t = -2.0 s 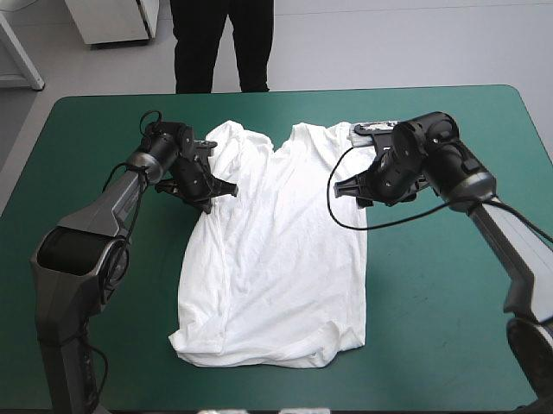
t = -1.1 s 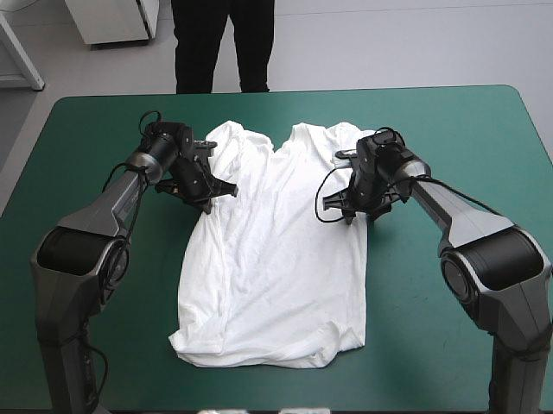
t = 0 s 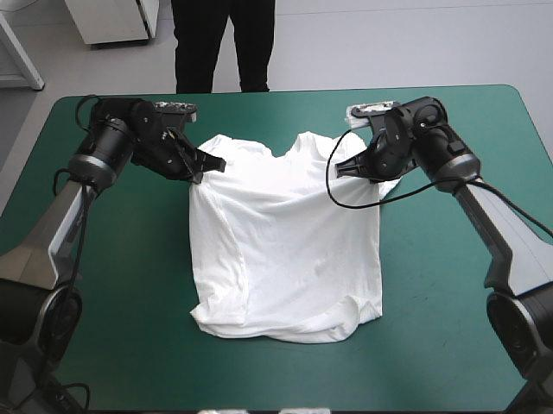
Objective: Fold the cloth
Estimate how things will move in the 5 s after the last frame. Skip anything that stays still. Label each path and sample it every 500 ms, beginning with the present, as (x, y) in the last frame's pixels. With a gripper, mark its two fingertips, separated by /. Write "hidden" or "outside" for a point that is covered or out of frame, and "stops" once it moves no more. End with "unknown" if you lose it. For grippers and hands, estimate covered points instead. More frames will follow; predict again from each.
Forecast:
white shirt: (289, 237) (293, 191) (298, 145) (302, 100) (306, 159) (306, 187) (302, 218) (301, 231) stops
left gripper: (197, 183)/(200, 182) (195, 138)/(199, 138) (194, 94)/(198, 94) (192, 51)/(196, 51) (218, 138)/(222, 137) (225, 230)/(228, 229) (211, 274)/(215, 273) (197, 292)/(213, 290) (180, 257)/(208, 255) (168, 222)/(199, 220) (167, 213)/(199, 211)
right gripper: (371, 182)/(374, 181) (380, 141)/(384, 140) (389, 100)/(393, 99) (398, 59)/(402, 59) (383, 139)/(387, 139) (392, 240)/(395, 240) (395, 277)/(399, 277) (388, 292)/(406, 292) (395, 272)/(425, 270) (413, 245)/(446, 244) (411, 228)/(438, 227)

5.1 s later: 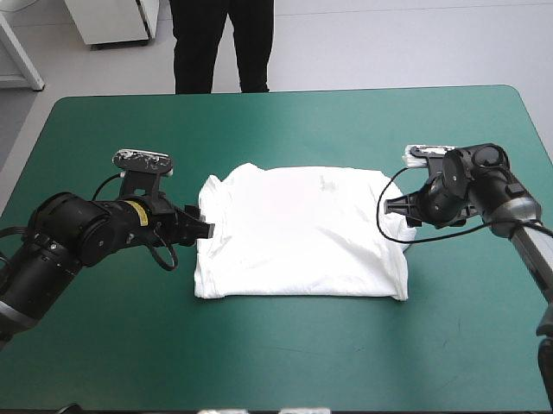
left gripper: (168, 212)/(200, 210) (168, 212)/(200, 210) (168, 212)/(200, 210) (168, 212)/(200, 210) (168, 212)/(200, 210) (168, 212)/(200, 210) (165, 218)/(197, 217) (176, 254)/(205, 256) (186, 281)/(212, 283) (195, 293)/(218, 295) (210, 297)/(219, 298)
right gripper: (410, 226)/(436, 225) (399, 234)/(423, 233) (398, 236)/(401, 235) (375, 221)/(379, 220) (350, 229)/(354, 228) (339, 231)/(357, 228) (361, 223)/(389, 219) (395, 265)/(425, 263) (408, 290)/(439, 288) (410, 292)/(441, 290) (398, 283)/(429, 283)

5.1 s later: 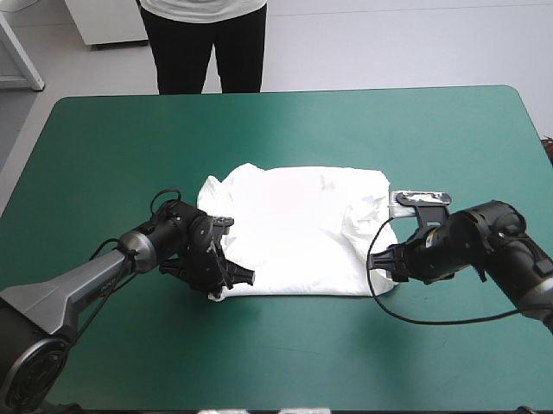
white shirt: (296, 231) (296, 231) (296, 231) (296, 224) (296, 201) (295, 191) (294, 189) stops
left gripper: (215, 298)/(219, 298) (215, 298)/(219, 298) (215, 295)/(218, 295) (215, 274)/(219, 274) (219, 206)/(222, 206) (222, 176)/(230, 177) (225, 169)/(239, 171) (229, 162)/(249, 164) (251, 169)/(272, 172) (277, 179)/(297, 182) (293, 194)/(298, 196)
right gripper: (394, 280)/(424, 280) (383, 286)/(411, 286) (381, 290)/(399, 290) (388, 275)/(393, 275) (390, 208)/(394, 208) (383, 178)/(391, 178) (372, 170)/(387, 171) (360, 162)/(383, 163) (372, 159)/(395, 161) (388, 157)/(410, 160) (392, 168)/(410, 172)

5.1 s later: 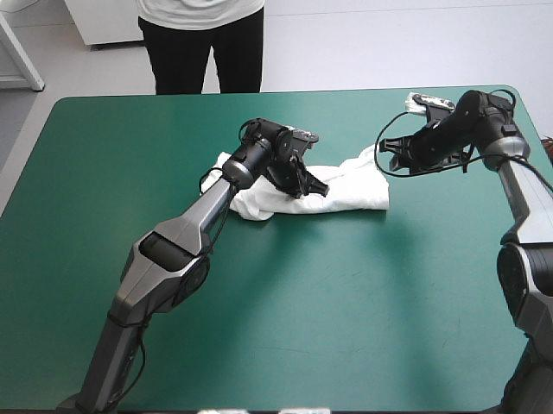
white shirt: (293, 186) (293, 186) (293, 186) (292, 186) (287, 180) (278, 176) (269, 175) (259, 175) (250, 181) (242, 188) (242, 188)
left gripper: (295, 197)/(298, 198) (295, 197)/(298, 198) (295, 197)/(298, 198) (295, 197)/(298, 198) (295, 197)/(298, 198) (269, 208)/(273, 209) (228, 226)/(232, 226) (187, 244)/(191, 244) (175, 253)/(179, 253) (169, 260)/(172, 260) (170, 260)/(173, 260)
right gripper: (392, 170)/(410, 173) (373, 184)/(389, 173) (366, 186)/(382, 182) (365, 190)/(372, 188) (347, 170)/(350, 170) (323, 159)/(326, 158) (301, 159)/(305, 158) (280, 159)/(283, 159) (250, 176)/(253, 176) (220, 195)/(224, 195) (249, 199)/(265, 193)

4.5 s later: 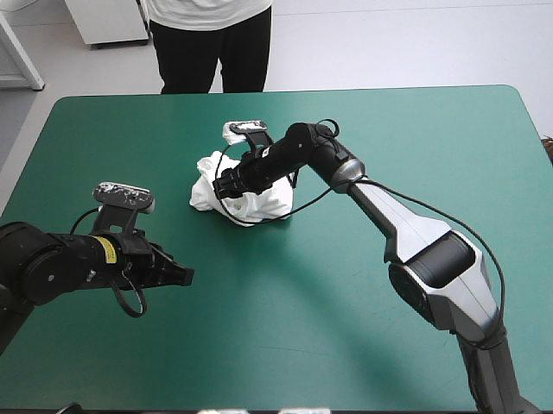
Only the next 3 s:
white shirt: (242, 188) (242, 188) (242, 188) (242, 189) (243, 189) (300, 186) (388, 199)
right gripper: (219, 195)/(223, 195) (248, 199)/(264, 193) (285, 184)/(304, 180) (282, 193)/(301, 193) (284, 200)/(289, 200) (342, 200)/(346, 200) (431, 222)/(435, 222)

